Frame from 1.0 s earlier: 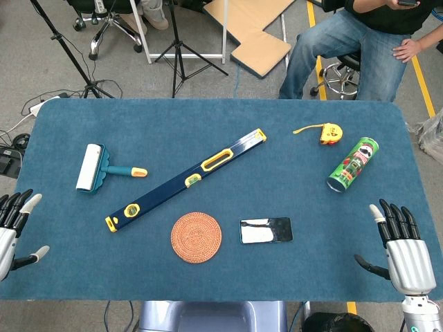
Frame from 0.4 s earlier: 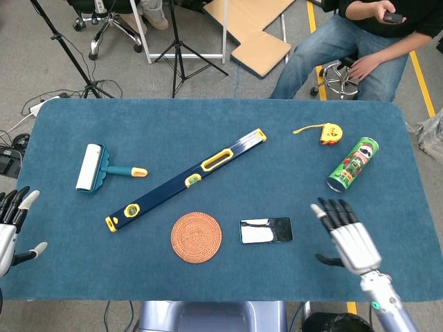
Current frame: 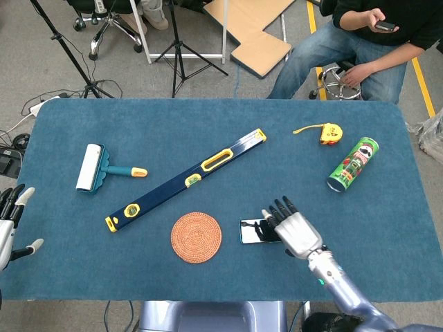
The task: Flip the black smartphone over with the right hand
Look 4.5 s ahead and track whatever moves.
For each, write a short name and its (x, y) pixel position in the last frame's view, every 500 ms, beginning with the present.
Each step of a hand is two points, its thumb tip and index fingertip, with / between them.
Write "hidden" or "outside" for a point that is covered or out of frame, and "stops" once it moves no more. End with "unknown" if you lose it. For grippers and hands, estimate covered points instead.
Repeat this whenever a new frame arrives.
black smartphone with light blue back: (267, 230) (267, 230) (267, 230) (263, 229) (257, 223) (252, 213) (248, 209) (251, 207) (266, 213) (274, 216)
right robot hand: (286, 251)/(263, 210) (244, 241)/(233, 219) (248, 241)/(241, 218) (247, 240)/(239, 217) (244, 235)/(236, 206) (243, 225)/(240, 188) (243, 219)/(249, 184) (249, 215)/(258, 181) (270, 201)/(286, 165) (290, 204)/(305, 161)
human hand on the left: (384, 17)/(398, 28) (403, 3)/(418, 12) (399, 1)/(415, 10) (405, 1)/(416, 6) (407, 0)/(418, 2) (396, 12)/(404, 16) (372, 41)/(371, 49) outside outside outside
human hand on the right: (346, 71)/(341, 80) (350, 81)/(345, 89) (350, 73)/(345, 80) (352, 66)/(348, 74) (354, 67)/(350, 74) (358, 68)/(352, 73) (370, 70)/(360, 70) (375, 77)/(360, 72) (374, 82)/(357, 73) (371, 82)/(357, 73)

